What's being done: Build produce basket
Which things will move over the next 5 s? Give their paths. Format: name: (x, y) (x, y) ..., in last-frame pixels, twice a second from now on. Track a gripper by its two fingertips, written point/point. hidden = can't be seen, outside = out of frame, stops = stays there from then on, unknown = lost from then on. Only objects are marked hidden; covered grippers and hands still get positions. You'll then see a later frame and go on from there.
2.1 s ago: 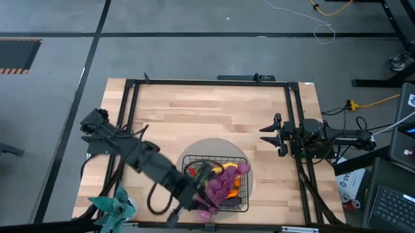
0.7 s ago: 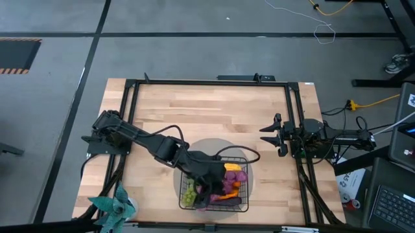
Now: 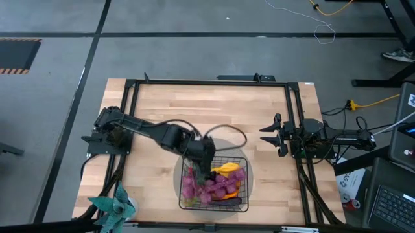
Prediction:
robot's left gripper: (205, 156)/(207, 162) (198, 145)/(200, 152) (198, 156)/(200, 163) (195, 156)/(199, 161) (194, 161)/(199, 165) (198, 163)/(201, 165) (203, 168)/(203, 168) (202, 175)/(202, 175) (201, 170)/(201, 170) (202, 167)/(204, 169) (199, 171)/(203, 174)

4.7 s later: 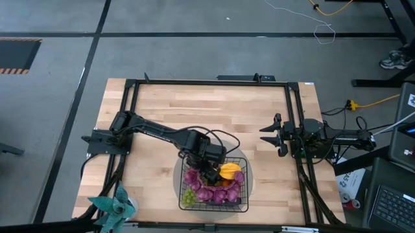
robot's left gripper: (200, 169)/(204, 172) (199, 169)/(204, 171) (198, 170)/(201, 174) (185, 153)/(186, 159) (175, 127)/(175, 133) (172, 129)/(171, 136) (167, 132)/(166, 138) (168, 137)/(167, 142) (167, 140)/(166, 144) (166, 142)/(164, 147) (165, 137)/(163, 142)

